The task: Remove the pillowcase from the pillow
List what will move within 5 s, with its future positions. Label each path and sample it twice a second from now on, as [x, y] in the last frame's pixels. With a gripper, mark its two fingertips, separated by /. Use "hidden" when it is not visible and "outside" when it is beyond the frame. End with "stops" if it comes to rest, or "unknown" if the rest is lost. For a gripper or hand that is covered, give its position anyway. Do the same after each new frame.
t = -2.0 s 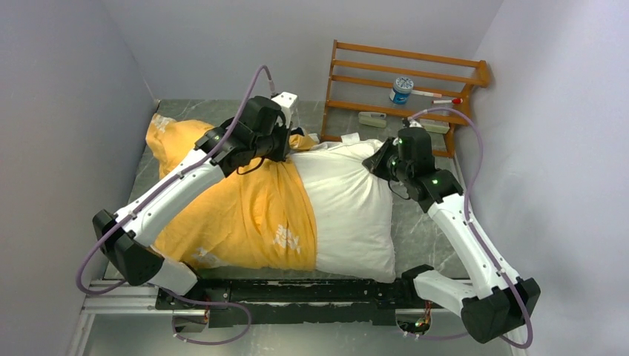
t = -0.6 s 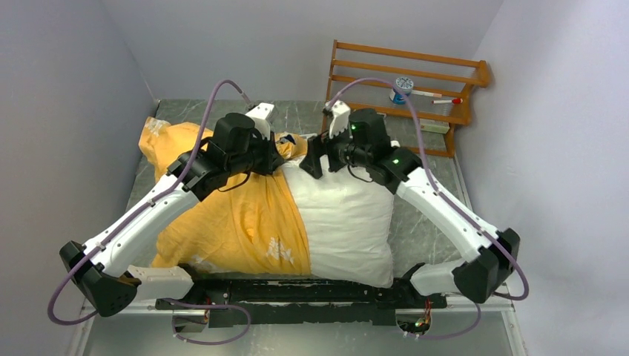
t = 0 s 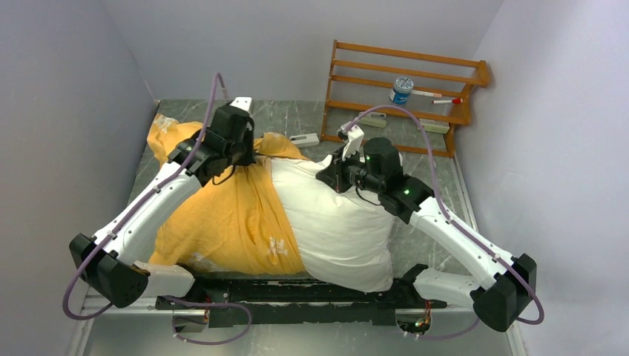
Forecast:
white pillow: [293, 214] [293, 214] [300, 210] [303, 211] [301, 211] [298, 213] [294, 215] [290, 216] [292, 208] [295, 199] [297, 196]
yellow pillowcase: [228, 207] [227, 208] [242, 194] [245, 192] [243, 190] [237, 195] [227, 197] [216, 199] [224, 194] [234, 188] [235, 186]
robot's left gripper: [251, 152]/[251, 152] [239, 150]/[259, 151] [252, 176]/[273, 181] [248, 165]/[248, 165] [218, 158]/[239, 159] [292, 157]/[306, 168] [250, 149]/[250, 149] [248, 153]/[249, 153] [246, 142]/[257, 143] [220, 147]/[247, 149] [247, 198]/[270, 202]
robot's right gripper: [320, 175]/[320, 175] [325, 170]/[326, 170] [336, 169]/[337, 169] [340, 175]/[340, 175] [331, 180]/[331, 180] [318, 189]/[319, 189] [311, 192]/[311, 192] [311, 176]/[328, 171] [307, 220]/[324, 204] [309, 207]/[335, 202] [310, 195]/[334, 195]

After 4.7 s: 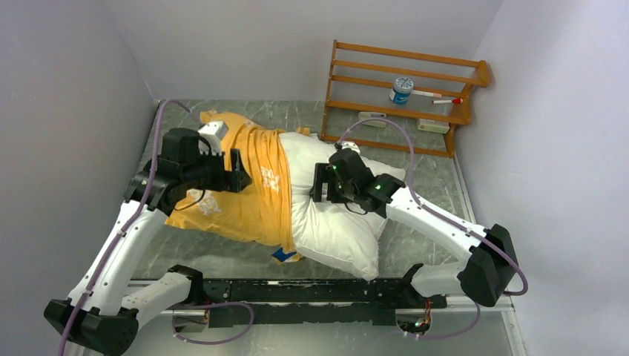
white pillow: [298, 195] [297, 196] [297, 195] [297, 195] [296, 195] [295, 195] [294, 195] [297, 191] [301, 183] [303, 178] [305, 177]
yellow pillowcase: [239, 186] [232, 187] [230, 185] [229, 185] [226, 183] [223, 180] [220, 178] [221, 178] [223, 175] [226, 170] [226, 168]
robot's left gripper: [228, 177]/[251, 180] [261, 206]/[271, 208] [236, 200]/[236, 200] [239, 199]/[260, 199] [272, 218]/[274, 218] [239, 206]/[239, 206] [247, 209]/[247, 209] [248, 209]/[248, 209] [245, 209]/[262, 211] [259, 218]/[283, 222] [275, 214]/[283, 214]
robot's right gripper: [312, 193]/[337, 193] [311, 196]/[335, 196] [321, 186]/[344, 189] [322, 187]/[345, 189] [322, 188]/[345, 190] [328, 180]/[352, 182] [320, 194]/[339, 181] [298, 264]/[305, 230] [319, 218]/[320, 217] [322, 196]/[323, 196] [321, 201]/[321, 201]

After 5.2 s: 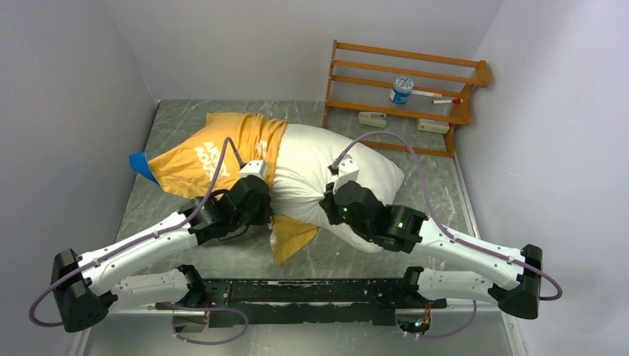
white pillow: [305, 177] [302, 179] [304, 183] [305, 190] [305, 198] [305, 203] [305, 207] [304, 212] [303, 221] [302, 230] [301, 235]
yellow pillowcase: [226, 167] [223, 170] [231, 178] [230, 186] [230, 188] [230, 192] [229, 201] [228, 208] [228, 208] [230, 213] [227, 218]
robot's left gripper: [270, 210]/[270, 210] [243, 205]/[243, 205] [231, 191]/[258, 193] [261, 202]/[262, 202] [261, 214]/[261, 214] [232, 200]/[245, 200] [239, 153]/[271, 157] [252, 183]/[252, 183] [244, 194]/[244, 194] [202, 185]/[222, 182] [262, 157]/[288, 166]
robot's right gripper: [323, 201]/[324, 200] [337, 193]/[338, 193] [350, 199]/[351, 199] [340, 206]/[357, 199] [297, 198]/[322, 189] [321, 202]/[322, 202] [320, 214]/[322, 214] [319, 200]/[335, 196] [300, 175]/[318, 172] [314, 198]/[314, 198] [308, 214]/[308, 214]

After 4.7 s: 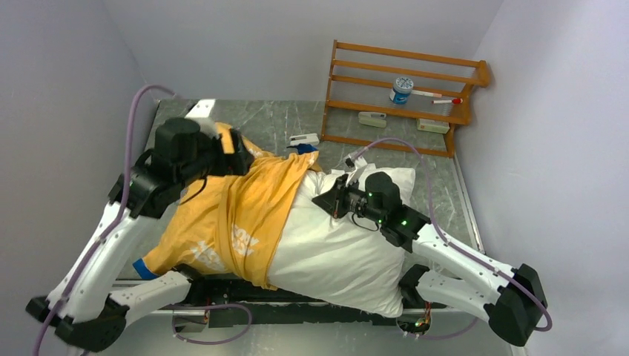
white pillow: [303, 234] [300, 236] [299, 237] [298, 237] [296, 234] [303, 226] [315, 211] [316, 208] [318, 202] [316, 184] [315, 186]
yellow pillowcase: [231, 215] [223, 220] [217, 224] [213, 225] [212, 223] [221, 210] [236, 194] [236, 194] [237, 189] [244, 176] [239, 178]
robot's left gripper: [225, 155]/[255, 157] [271, 177]/[273, 178] [224, 166]/[225, 166] [227, 167]/[228, 167] [222, 170]/[222, 170] [208, 146]/[224, 146] [198, 158]/[229, 159] [225, 200]/[240, 199] [220, 180]/[228, 180] [215, 195]/[238, 194] [242, 206]/[261, 204]
robot's right gripper: [314, 201]/[314, 201] [306, 217]/[306, 217] [308, 211]/[308, 211] [299, 214]/[311, 202] [268, 205]/[282, 193] [306, 177]/[306, 177] [323, 154]/[332, 151] [303, 243]/[312, 220] [304, 247]/[312, 233] [309, 197]/[310, 196] [300, 205]/[300, 204]

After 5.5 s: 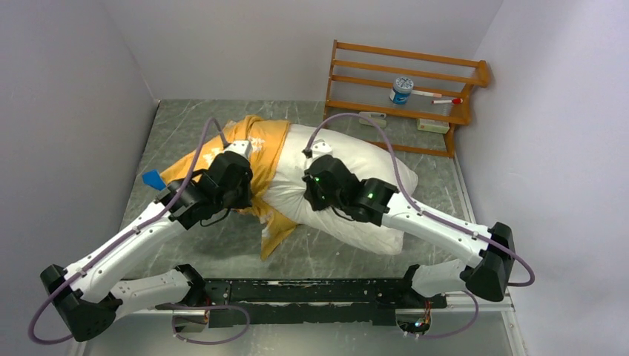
white pillow: [314, 184] [315, 186] [317, 186] [318, 184] [320, 182] [322, 184] [326, 189] [330, 194] [334, 200] [334, 205] [329, 209]
yellow pillowcase: [236, 175] [241, 179] [245, 183] [249, 184] [254, 185] [255, 191] [254, 200] [254, 209] stops
robot's left gripper: [250, 195]/[250, 195] [226, 191]/[250, 193] [234, 183]/[259, 188] [211, 184]/[239, 184] [194, 203]/[222, 198] [199, 179]/[199, 179] [165, 184]/[196, 179] [236, 198]/[261, 199] [246, 216]/[246, 216] [191, 206]/[213, 202] [217, 166]/[248, 164]
robot's right gripper: [307, 193]/[308, 193] [320, 199]/[321, 199] [329, 209]/[329, 209] [338, 205]/[338, 205] [340, 200]/[341, 199] [354, 191]/[354, 191] [361, 199]/[361, 199] [344, 195]/[355, 190] [324, 148]/[342, 149] [339, 175]/[344, 176] [335, 199]/[337, 198]

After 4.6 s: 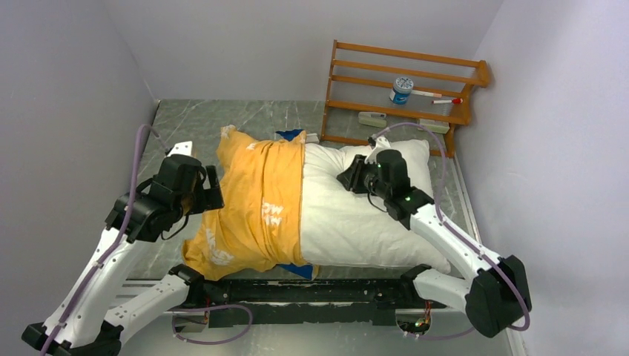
white pillow: [334, 207] [327, 209] [327, 214] [328, 220] [328, 227] [325, 230] [323, 231] [324, 231] [324, 231] stops
yellow pillowcase: [253, 208] [252, 211] [251, 221] [250, 229] [253, 234] [252, 236] [247, 237] [243, 234] [248, 236] [251, 240] [251, 242]
robot's left gripper: [188, 201]/[220, 196] [226, 160]/[255, 158] [257, 178]/[258, 178] [249, 199]/[249, 199] [212, 180]/[241, 179] [213, 176]/[227, 171] [189, 174]/[190, 173] [153, 172]/[155, 171] [196, 153]/[221, 146] [260, 180]/[260, 180] [260, 185]/[260, 185]
robot's right gripper: [338, 178]/[343, 178] [334, 209]/[336, 208] [334, 202]/[346, 197] [316, 141]/[337, 140] [333, 183]/[335, 183] [332, 189]/[334, 189] [327, 190]/[328, 189] [334, 188]/[334, 188] [332, 189]/[334, 189] [330, 192]/[341, 186] [317, 191]/[324, 169]

